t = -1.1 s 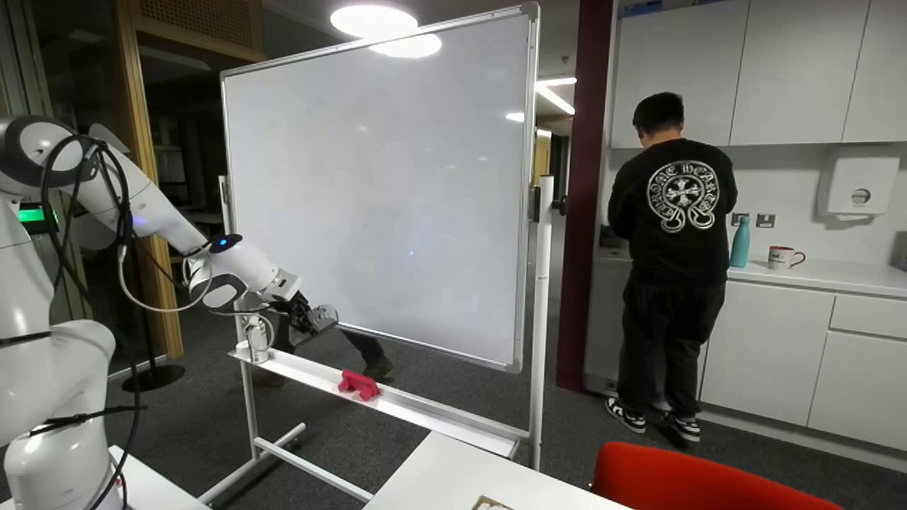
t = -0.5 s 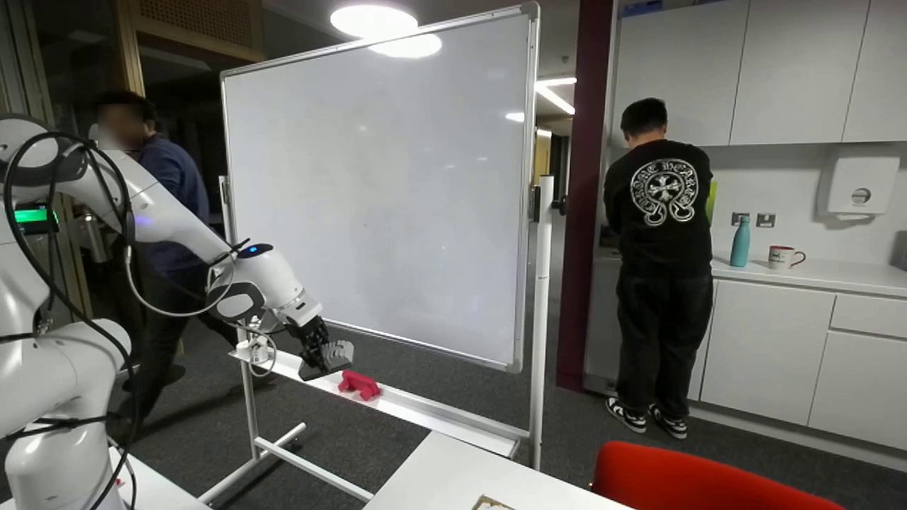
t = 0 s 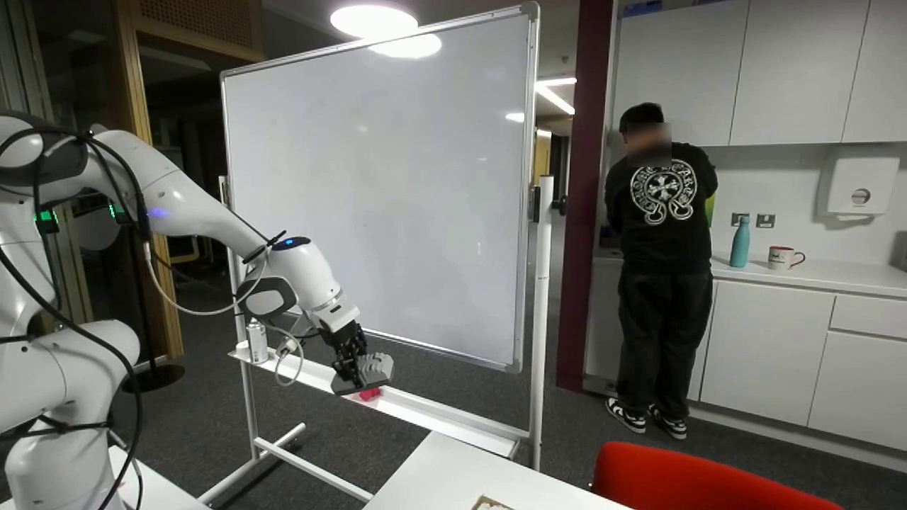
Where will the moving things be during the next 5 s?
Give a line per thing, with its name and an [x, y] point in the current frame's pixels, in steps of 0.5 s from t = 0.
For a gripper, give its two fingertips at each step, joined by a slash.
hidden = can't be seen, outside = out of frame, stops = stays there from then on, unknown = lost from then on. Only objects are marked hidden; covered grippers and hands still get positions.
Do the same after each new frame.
grey whiteboard eraser: [363, 374] [388, 377] [388, 378] [399, 398] [415, 401] [425, 414] [424, 423] [433, 443] [442, 464] [445, 475] [445, 481]
gripper: [364, 386]/[369, 369] [389, 389]/[392, 371] [388, 391]/[392, 373] [398, 414]/[406, 394] [414, 415]/[423, 397] [423, 428]/[432, 409] [422, 435]/[431, 415] [430, 455]/[440, 436] [442, 478]/[451, 459] [442, 489]/[451, 471] [442, 489]/[454, 464]

